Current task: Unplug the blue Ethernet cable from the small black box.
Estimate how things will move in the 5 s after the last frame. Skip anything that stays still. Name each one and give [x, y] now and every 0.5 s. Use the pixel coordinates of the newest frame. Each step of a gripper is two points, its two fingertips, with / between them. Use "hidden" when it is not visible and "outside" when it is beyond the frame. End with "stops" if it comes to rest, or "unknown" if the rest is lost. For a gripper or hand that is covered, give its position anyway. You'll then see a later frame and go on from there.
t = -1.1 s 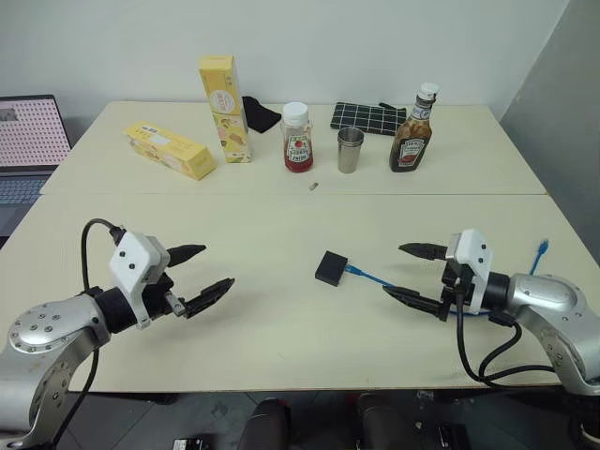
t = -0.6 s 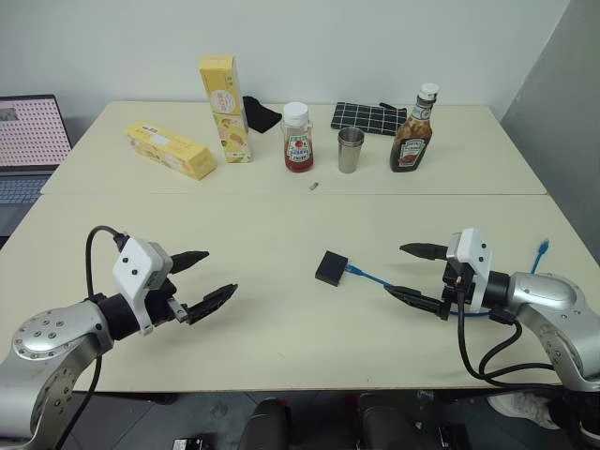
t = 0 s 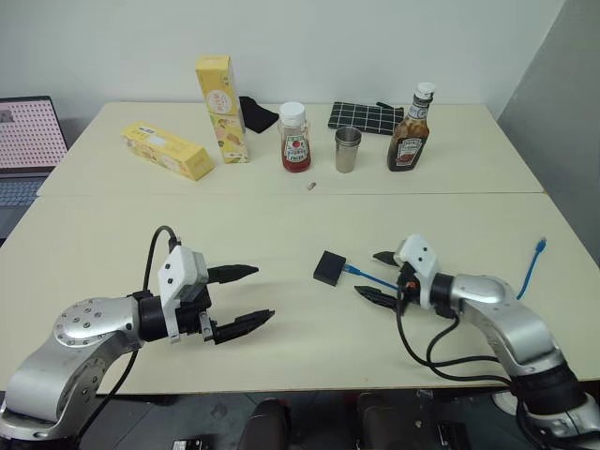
small black box: [331, 268] [331, 268] [331, 265] [298, 259] [273, 259] [270, 254] [274, 263] [283, 277] [282, 278] stops
blue Ethernet cable: [457, 300] [457, 300] [457, 298] [430, 279] [408, 267] [406, 266] [408, 268] [415, 270] stops
left gripper: [259, 269]/[275, 311] [265, 277]/[277, 321] [257, 274]/[271, 314] [259, 255]/[277, 282] [267, 245]/[283, 262] [271, 254]/[280, 260] [275, 262]/[282, 268] [285, 274]/[289, 282] [284, 275]/[288, 283] [284, 276]/[288, 284] [280, 278]/[285, 286]
right gripper: [372, 255]/[354, 287] [356, 257]/[343, 279] [352, 262]/[349, 269] [319, 246]/[319, 254] [294, 239]/[296, 248] [297, 235]/[300, 250] [312, 242]/[314, 273] [310, 247]/[306, 279] [304, 256]/[299, 280] [303, 264]/[300, 278] [306, 266]/[305, 273]

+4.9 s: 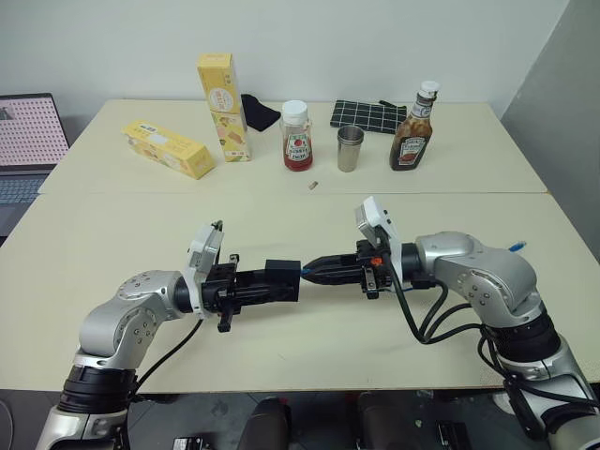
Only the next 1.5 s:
small black box: [282, 280] [262, 280] [252, 269] [210, 228]
blue Ethernet cable: [415, 273] [423, 281] [434, 268] [432, 269]
left gripper: [284, 278]/[288, 286] [265, 279]/[272, 287] [255, 266]/[262, 274] [211, 226]/[221, 232]
right gripper: [303, 268]/[301, 276] [320, 258]/[320, 262] [342, 221]/[340, 226] [314, 217]/[307, 244]

